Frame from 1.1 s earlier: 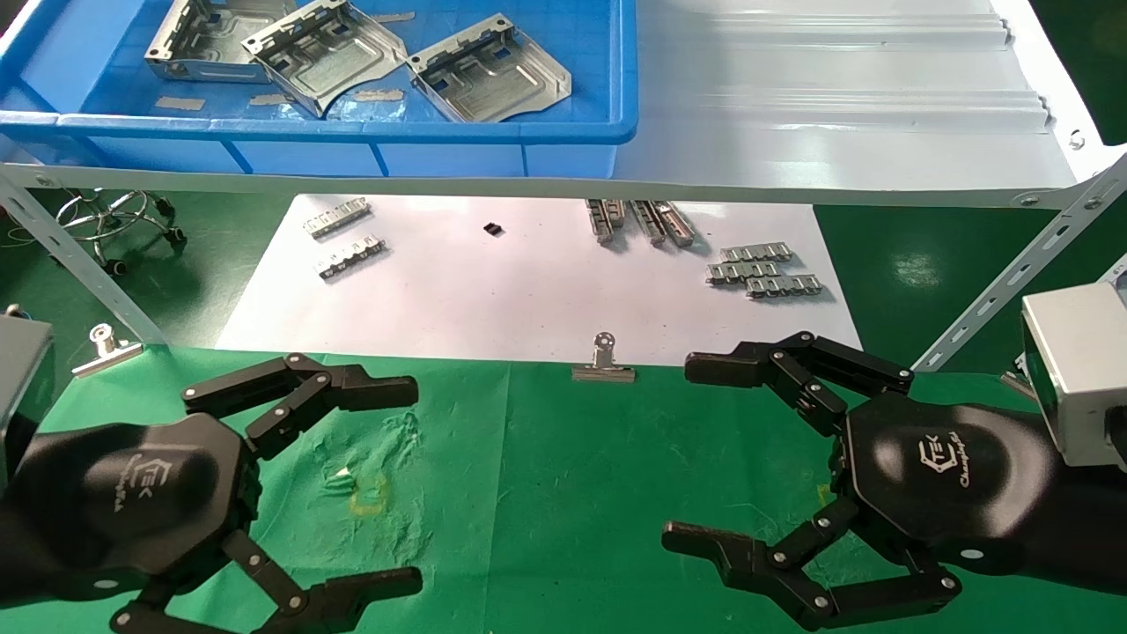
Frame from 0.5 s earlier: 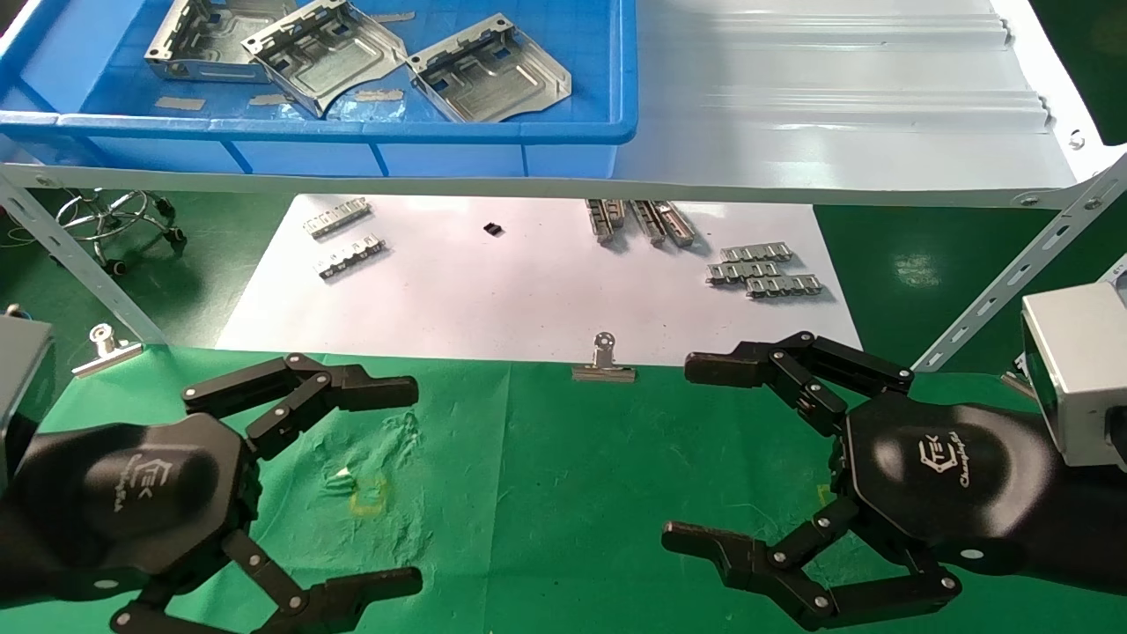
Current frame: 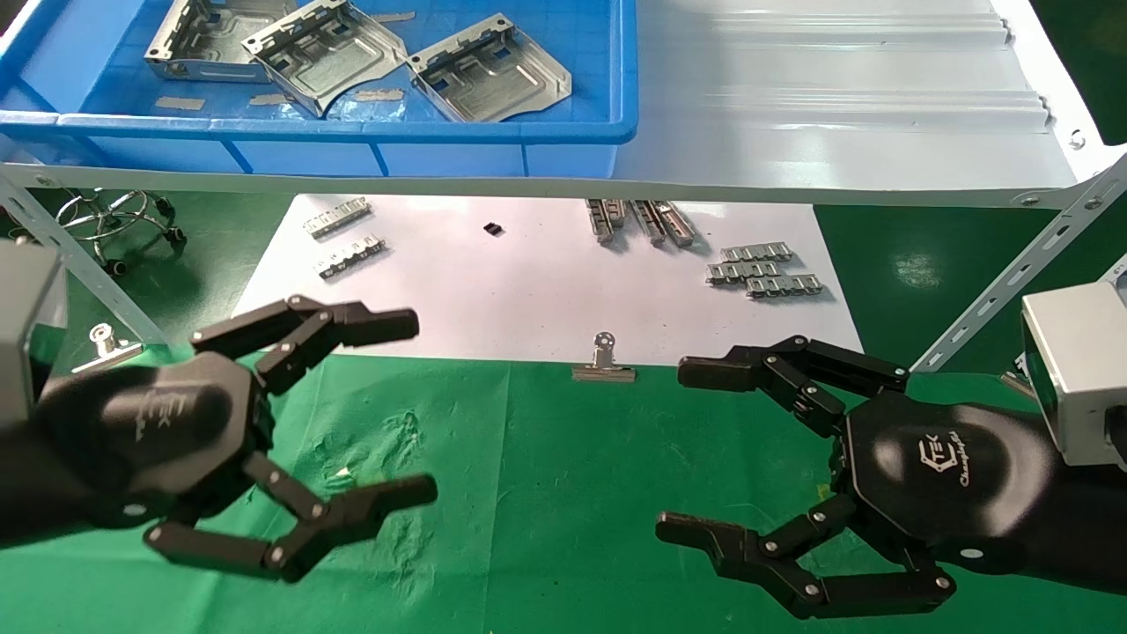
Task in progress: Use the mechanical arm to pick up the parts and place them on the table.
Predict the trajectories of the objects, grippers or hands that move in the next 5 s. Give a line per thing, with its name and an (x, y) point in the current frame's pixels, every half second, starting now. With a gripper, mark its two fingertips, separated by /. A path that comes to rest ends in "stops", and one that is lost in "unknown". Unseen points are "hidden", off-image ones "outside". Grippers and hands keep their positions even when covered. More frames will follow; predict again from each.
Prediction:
stamped silver metal bracket: (491, 70) (491, 70) (491, 70) (491, 70) (491, 70) (490, 70) (485, 65) (458, 36) (425, 36) (407, 185) (356, 424)
robot's left gripper: (400, 466)/(388, 336) (436, 198)/(394, 118) (452, 49)/outside (466, 59)/(410, 7) (477, 72)/(423, 21) (477, 71)/(433, 31) (464, 53)/(442, 34) (444, 1)/outside outside (379, 143)/(375, 127) (355, 386)/(356, 371)
robot's right gripper: (614, 533)/(631, 382) (601, 504)/(614, 400) (595, 467)/(600, 429) (595, 452)/(596, 443) stops

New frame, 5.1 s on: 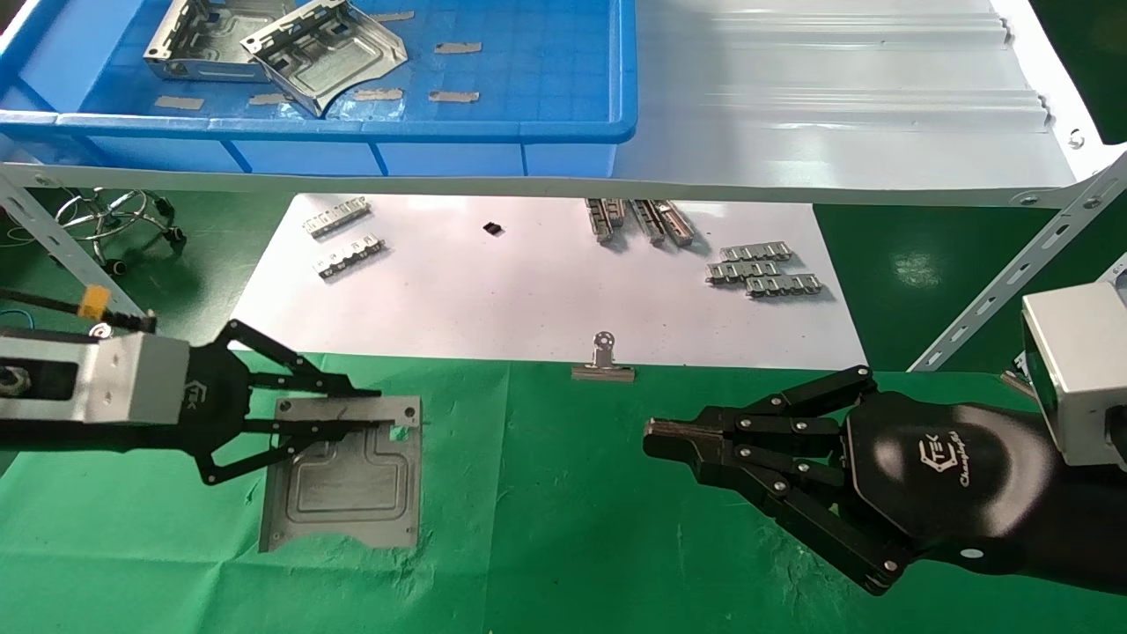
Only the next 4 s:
stamped silver metal bracket: (345, 472) (341, 524) (346, 515) (351, 508) stops
robot's left gripper: (354, 418)/(355, 404) (352, 494)/(355, 481) (355, 482)/(357, 471) (358, 476)/(361, 455) (371, 483)/(374, 431) (393, 491)/(391, 405) (400, 498)/(394, 393) (393, 530)/(390, 403) (377, 603)/(385, 441)
robot's right gripper: (595, 451)/(596, 443) (595, 451)/(596, 443) (595, 451)/(596, 443) (595, 451)/(596, 443) (595, 451)/(596, 443) (595, 463)/(599, 433) (599, 497)/(611, 405) (612, 529)/(628, 384) (618, 540)/(635, 378)

